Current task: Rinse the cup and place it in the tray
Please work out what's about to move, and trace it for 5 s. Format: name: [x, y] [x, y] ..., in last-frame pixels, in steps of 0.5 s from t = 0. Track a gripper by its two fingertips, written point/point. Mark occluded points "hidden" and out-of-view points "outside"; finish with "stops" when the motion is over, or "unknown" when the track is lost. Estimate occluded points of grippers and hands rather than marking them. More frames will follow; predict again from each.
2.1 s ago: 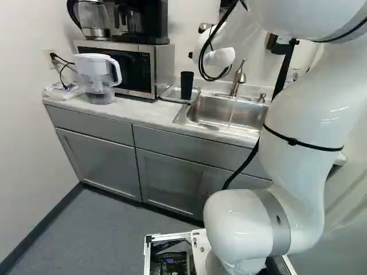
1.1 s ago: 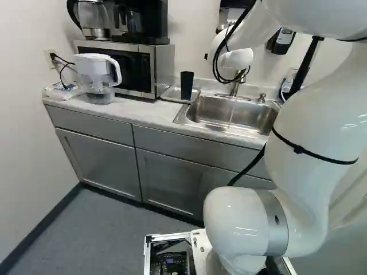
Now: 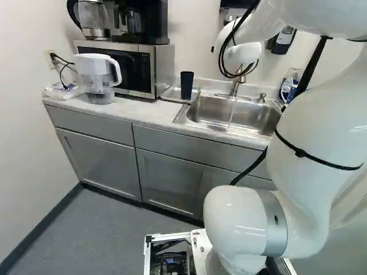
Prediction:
black gripper with orange tips: [216, 54]/[237, 64] [217, 50]/[239, 61] [221, 48]/[241, 61] [223, 48]/[242, 63] [224, 50]/[242, 64] [223, 51]/[241, 65] [222, 53]/[240, 66] [221, 55]/[239, 67] stops

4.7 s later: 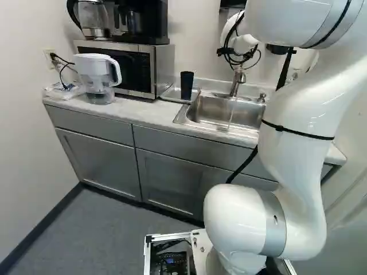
black gripper with orange tips: [220, 56]/[238, 68] [219, 58]/[238, 69] [218, 59]/[238, 69] [217, 58]/[237, 69] [215, 58]/[235, 69] [209, 58]/[232, 70] [206, 61]/[231, 73] [204, 66]/[231, 77] [205, 73]/[232, 81] [207, 80]/[235, 85] [213, 86]/[241, 90]

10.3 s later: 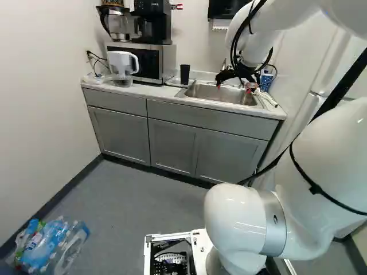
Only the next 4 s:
black gripper with orange tips: [218, 88]/[248, 92] [214, 92]/[242, 99] [210, 97]/[236, 105] [205, 103]/[230, 115] [199, 112]/[224, 129] [194, 121]/[220, 143] [191, 127]/[218, 152] [190, 131]/[217, 158] [189, 134]/[216, 162]

